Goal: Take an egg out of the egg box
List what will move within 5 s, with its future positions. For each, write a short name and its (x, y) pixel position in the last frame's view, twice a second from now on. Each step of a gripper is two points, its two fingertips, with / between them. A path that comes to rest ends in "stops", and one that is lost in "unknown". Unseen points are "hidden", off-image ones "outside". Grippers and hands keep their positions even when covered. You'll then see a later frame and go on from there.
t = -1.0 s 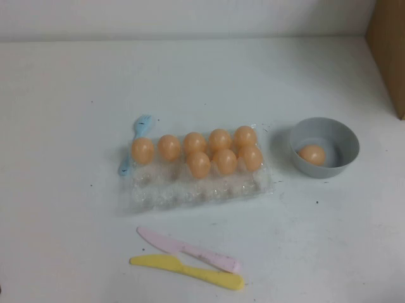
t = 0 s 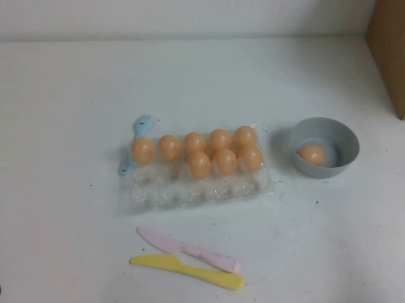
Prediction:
brown egg: (251, 158) (251, 158) (251, 158) (251, 158) (251, 158) (251, 158) (251, 158) (251, 158) (250, 158) (248, 157) (280, 138)
robot's right gripper: outside outside outside (399, 173)/(399, 173) (304, 146)/(308, 129) (261, 162)/(260, 136) (260, 152)/(259, 125) (255, 163)/(252, 140) (251, 167)/(249, 145) (249, 165)/(247, 148) (256, 145)/(254, 127)

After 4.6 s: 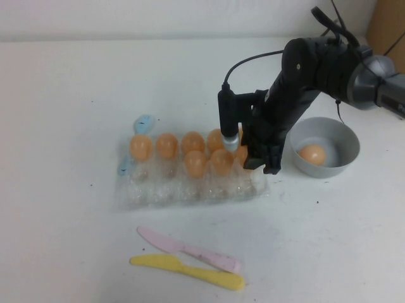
brown egg: (247, 157) (289, 133) (321, 130) (335, 150) (331, 142) (329, 141) stops
robot's right gripper: (249, 164)/(247, 147) (265, 140)/(264, 121) (335, 141)/(337, 124) (332, 154)/(338, 134) (333, 102)/(334, 101) outside outside outside outside outside outside

